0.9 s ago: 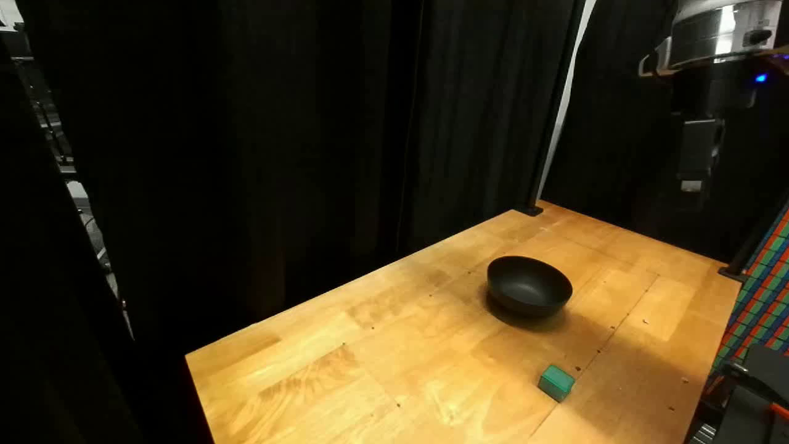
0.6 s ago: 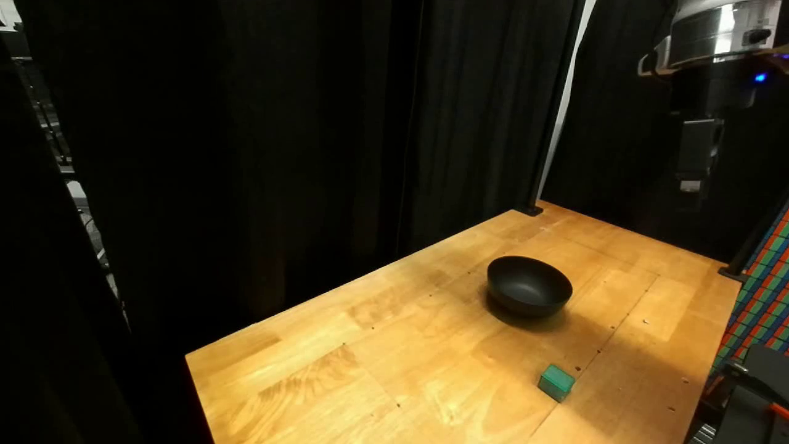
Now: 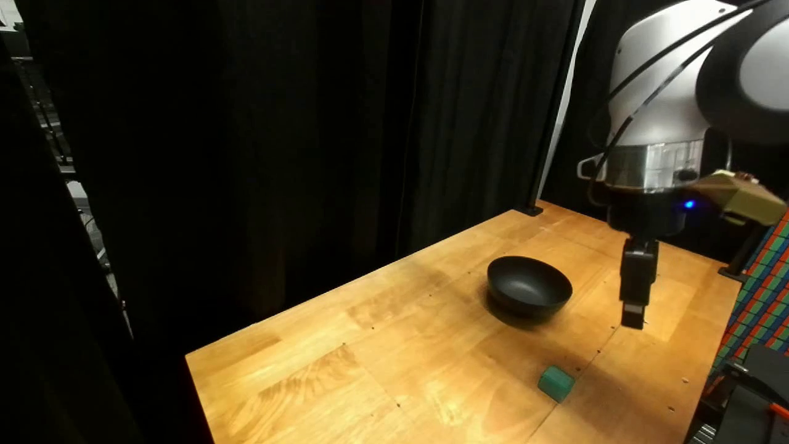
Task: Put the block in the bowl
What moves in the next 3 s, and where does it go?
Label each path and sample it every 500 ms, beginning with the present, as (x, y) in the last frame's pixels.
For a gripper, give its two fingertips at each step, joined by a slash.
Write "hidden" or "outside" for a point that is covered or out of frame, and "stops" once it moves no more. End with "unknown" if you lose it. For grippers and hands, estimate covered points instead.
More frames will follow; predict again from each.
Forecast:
green block: (556, 382) (556, 382) (556, 382) (557, 370) (551, 349) (536, 316) (526, 296)
black robot gripper: (631, 328)/(637, 300) (573, 379)/(589, 348) (556, 398)/(573, 368) (557, 384)/(569, 363) (553, 359)/(563, 344) (541, 315)/(555, 302) (534, 289)/(551, 277)

